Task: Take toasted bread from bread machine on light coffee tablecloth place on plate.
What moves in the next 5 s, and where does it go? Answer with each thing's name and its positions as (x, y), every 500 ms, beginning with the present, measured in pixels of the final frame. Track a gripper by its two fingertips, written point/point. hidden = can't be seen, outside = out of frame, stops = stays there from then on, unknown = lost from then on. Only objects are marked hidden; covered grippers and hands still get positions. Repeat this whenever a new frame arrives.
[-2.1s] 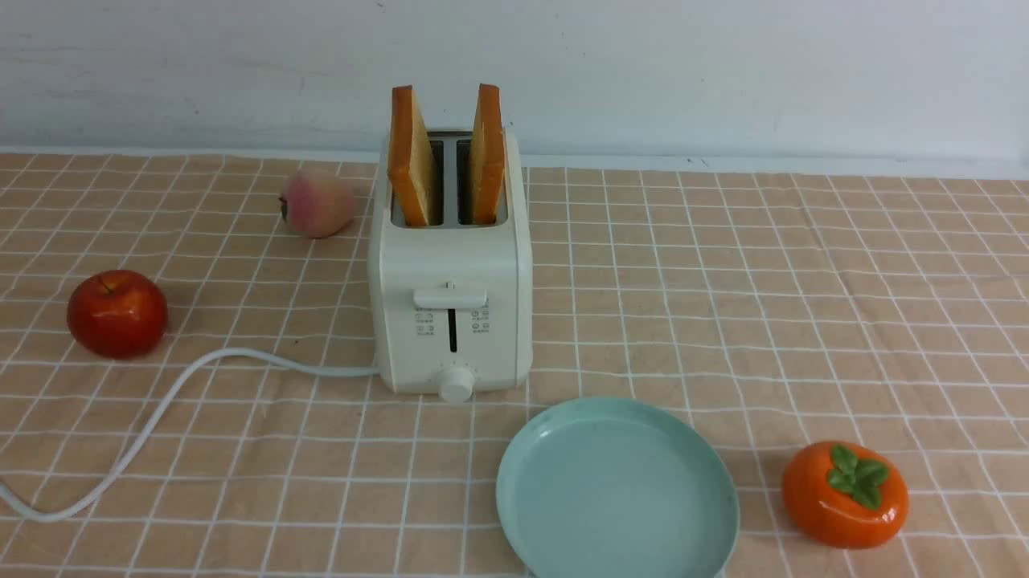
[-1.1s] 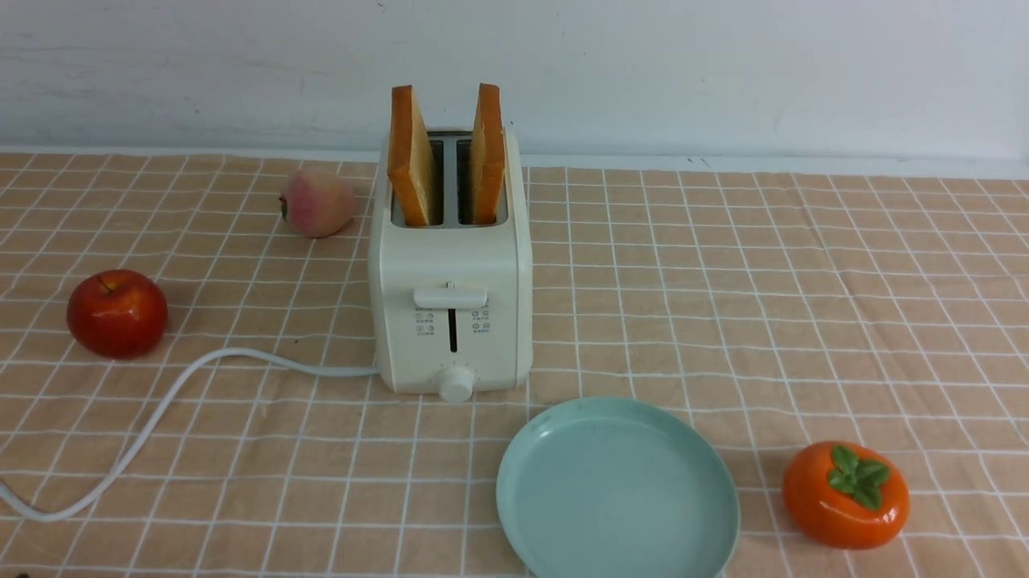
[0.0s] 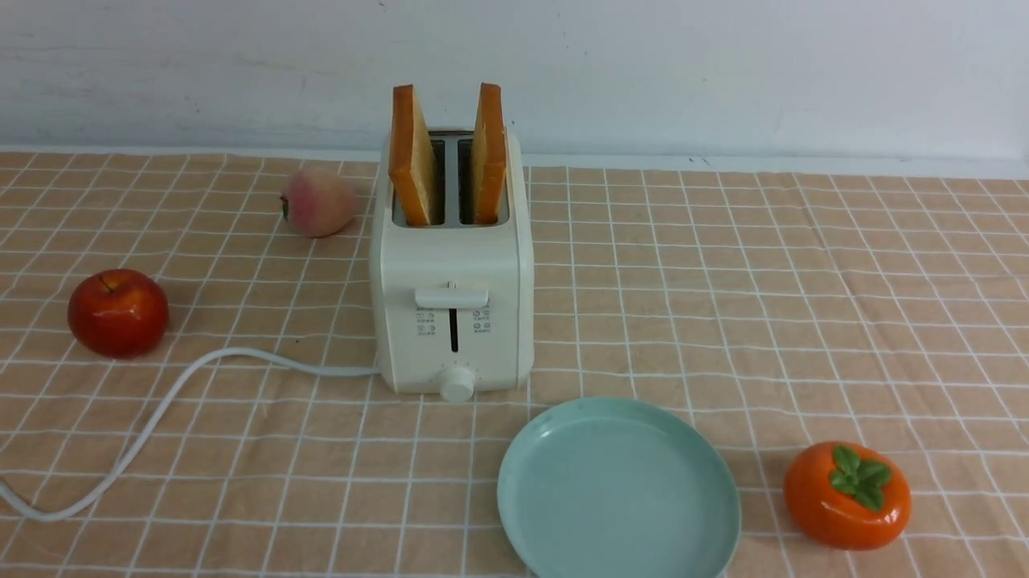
toasted bread slice: (489, 161) (489, 161) (489, 161) (489, 156) (488, 135) (487, 114) (676, 140) (905, 207) (793, 319) (680, 431) (613, 498)
robot's left gripper: outside outside outside/(11, 225) (111, 298)/(154, 280) (96, 358)/(143, 341) (96, 359)/(143, 341) (95, 359)/(141, 341) (105, 362)/(151, 345) (119, 357)/(165, 340) (129, 336)/(174, 321) (222, 200)/(283, 184)
robot's right gripper: outside outside outside (628, 191)/(652, 200) (456, 141)/(515, 139) (483, 162)/(493, 162) outside (875, 233)/(888, 237) (614, 439)/(621, 439) (654, 432)/(701, 425) (739, 168)/(801, 156)

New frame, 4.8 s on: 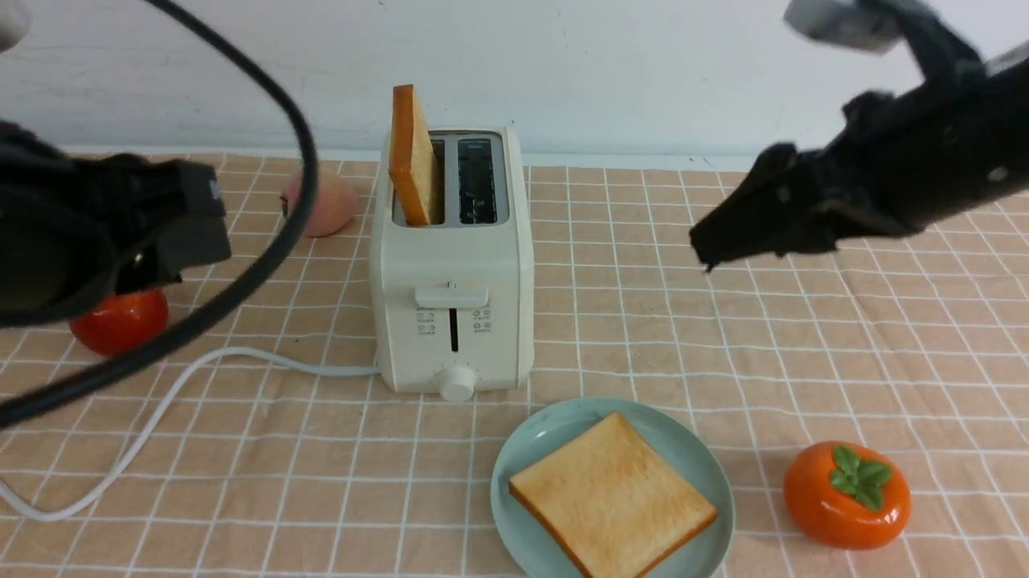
toasted bread slice: (412, 161) (412, 161) (412, 161) (380, 77) (609, 314) (649, 413) (624, 456) (600, 499) stops
robot's left gripper: (169, 260)/(219, 245) (315, 159)/(386, 145) (393, 163)/(436, 156) (344, 32)/(357, 30) (548, 325)/(557, 322) (564, 447)/(571, 443) (523, 500)/(564, 486) (297, 416)/(364, 394) (204, 474)/(214, 474) outside outside
robot's right gripper: (694, 256)/(756, 244) (813, 162)/(877, 142) (853, 181)/(915, 154) (861, 198)/(923, 168) (914, 227)/(976, 183) (916, 231)/(979, 187) (908, 230)/(969, 188) (925, 234)/(989, 188) (1010, 259)/(1017, 258) outside outside

